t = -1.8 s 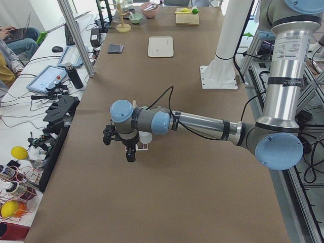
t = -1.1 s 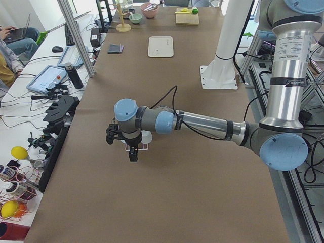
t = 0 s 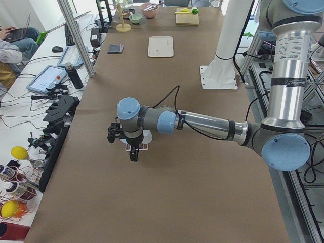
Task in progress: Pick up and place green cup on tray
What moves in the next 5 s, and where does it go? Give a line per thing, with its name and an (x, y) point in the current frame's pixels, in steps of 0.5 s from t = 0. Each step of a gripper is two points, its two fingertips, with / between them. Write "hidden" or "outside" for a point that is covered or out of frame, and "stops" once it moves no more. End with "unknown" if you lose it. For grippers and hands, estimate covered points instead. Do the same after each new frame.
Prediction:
robot's left gripper: (136, 159)/(139, 143) (131, 142)/(136, 128) (129, 113)/(137, 102) (134, 88)/(144, 81) (138, 86)/(152, 86) (141, 92)/(155, 95) (141, 95)/(155, 99) (141, 98)/(154, 102) (139, 101)/(151, 106) (137, 103)/(149, 108) (135, 105)/(147, 110)
robot's right gripper: (161, 4)/(161, 0) (160, 4)/outside (160, 3)/outside (160, 3)/outside (158, 12)/(157, 8) (159, 24)/(159, 20) (159, 32)/(159, 29) (159, 38)/(159, 35) (160, 41)/(160, 37) stops

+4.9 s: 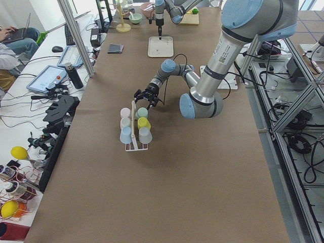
cream tray: (160, 47) (160, 47) (160, 46) (156, 45) (152, 47) (148, 49) (145, 55) (144, 61) (143, 67) (142, 71) (142, 74)
robot's left gripper: (135, 104)/(147, 109) (136, 107)/(148, 113) (139, 109)/(151, 114) (141, 111)/(154, 114) (141, 113)/(153, 117) (139, 111)/(151, 116) (145, 114)/(157, 120) (147, 115)/(159, 121) (145, 112)/(157, 118) (144, 112)/(155, 119) (143, 112)/(154, 120)
robot's right gripper: (161, 40)/(161, 38) (161, 40)/(161, 39) (160, 39)/(160, 39) (156, 34)/(156, 34) (153, 33)/(153, 33) (149, 37)/(149, 36) (146, 44)/(146, 44) (144, 50)/(144, 49) (144, 55)/(144, 54) (142, 59)/(142, 59) (144, 61)/(144, 61)

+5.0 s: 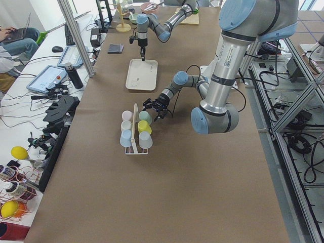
green cup: (145, 117) (145, 117) (145, 117) (144, 117) (144, 116) (145, 112) (146, 108) (153, 97) (158, 88) (160, 81) (155, 73)
robot's left gripper: (143, 112)/(154, 120) (143, 114)/(154, 122) (141, 112)/(152, 120) (140, 112)/(151, 121) (141, 115)/(149, 121) (141, 112)/(149, 117) (142, 105)/(150, 111) (146, 94)/(155, 99) (158, 84)/(167, 89) (162, 81)/(167, 83) (155, 73)/(157, 71)
robot's right gripper: (144, 61)/(144, 61) (144, 63)/(144, 62) (143, 63)/(144, 59) (141, 61)/(142, 57) (139, 60)/(141, 55) (137, 47)/(139, 42) (139, 36)/(141, 31) (141, 21)/(142, 16) (147, 7)/(147, 1) outside outside

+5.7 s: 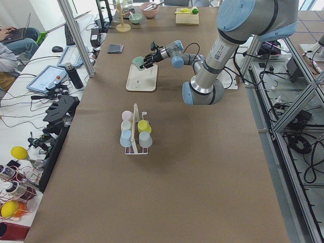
green cup: (139, 63) (138, 67) (137, 70) (138, 70) (139, 71) (140, 71) (141, 71) stops
robot's left gripper: (141, 67)/(142, 63) (140, 71)/(140, 66) (139, 74)/(139, 69) (140, 75)/(139, 70) (141, 75)/(141, 71) (141, 75)/(141, 71) (142, 76)/(142, 70) (143, 75)/(143, 68) (141, 69)/(141, 62) (138, 63)/(140, 56) (131, 61)/(137, 55)

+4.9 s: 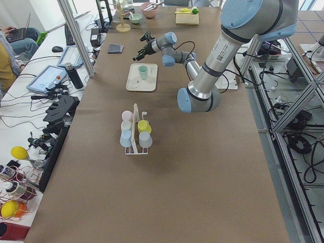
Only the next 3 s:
robot's left gripper: (133, 60)/(139, 54) (123, 73)/(130, 66) (111, 105)/(118, 95) (117, 143)/(125, 129) (139, 172)/(144, 154) (147, 176)/(152, 157) (146, 180)/(151, 161)

